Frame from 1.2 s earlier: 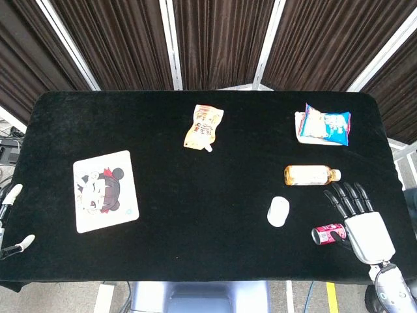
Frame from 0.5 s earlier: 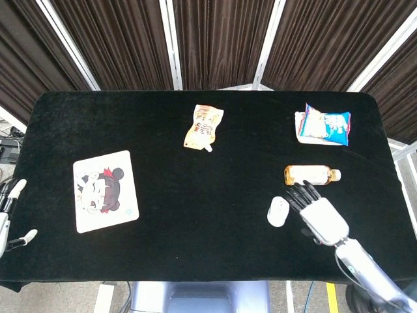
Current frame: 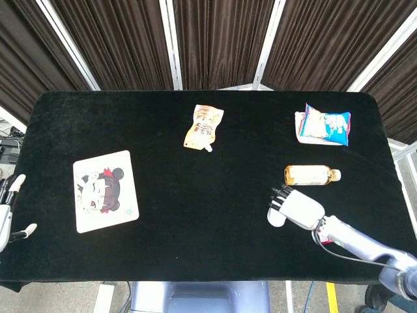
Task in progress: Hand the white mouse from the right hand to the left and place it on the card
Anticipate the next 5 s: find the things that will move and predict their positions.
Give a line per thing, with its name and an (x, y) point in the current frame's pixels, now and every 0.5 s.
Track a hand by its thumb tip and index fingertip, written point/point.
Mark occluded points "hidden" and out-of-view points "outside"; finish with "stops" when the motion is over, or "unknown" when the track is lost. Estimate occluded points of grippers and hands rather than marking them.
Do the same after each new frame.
white mouse: (278, 211) (278, 212) (272, 213) (238, 210) (198, 217) (190, 219) (190, 218) (190, 218) (190, 218) (185, 215) (154, 198)
left robot hand: (35, 225)/(23, 175) (33, 224)/(22, 175) (33, 224)/(22, 175) (35, 225)/(23, 175) (26, 225)/(12, 176) (27, 225)/(14, 176) (81, 215)/(82, 181) (147, 202)/(165, 188) (199, 222)/(214, 209) (206, 215)/(199, 197) (168, 194)/(162, 178)
right robot hand: (280, 216)/(269, 205) (274, 217)/(263, 209) (268, 217)/(258, 210) (234, 204)/(223, 207) (191, 205)/(183, 214) (183, 205)/(172, 202) (252, 211)/(246, 187) (338, 219)/(339, 173) (343, 230)/(344, 182) (344, 228)/(346, 180) (341, 231)/(341, 183)

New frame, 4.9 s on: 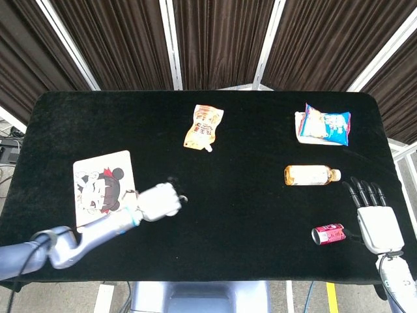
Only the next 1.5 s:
white mouse: (167, 201) (102, 188) (101, 194) (100, 195)
left robot hand: (186, 200)/(175, 181) (99, 174)/(111, 167) (95, 177)/(114, 181) (93, 178)/(125, 181)
right robot hand: (343, 230)/(343, 182) (334, 232)/(333, 185) stops

